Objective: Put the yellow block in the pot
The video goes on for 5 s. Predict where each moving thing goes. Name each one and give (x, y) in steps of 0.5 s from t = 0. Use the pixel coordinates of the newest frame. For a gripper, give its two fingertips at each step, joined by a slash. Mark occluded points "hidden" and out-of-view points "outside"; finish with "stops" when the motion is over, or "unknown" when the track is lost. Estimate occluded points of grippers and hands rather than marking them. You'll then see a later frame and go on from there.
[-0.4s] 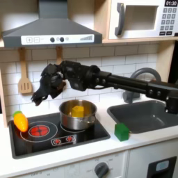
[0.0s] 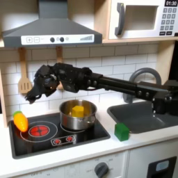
gripper: (30, 99)/(43, 93) (20, 99)/(34, 93) (16, 96)/(31, 92) (14, 94)/(29, 89) (11, 89)/(26, 85) (12, 86)/(28, 81) (14, 84)/(29, 80) (11, 85)/(26, 80) (11, 87)/(26, 81) (13, 86)/(27, 81) (16, 78)/(31, 73)

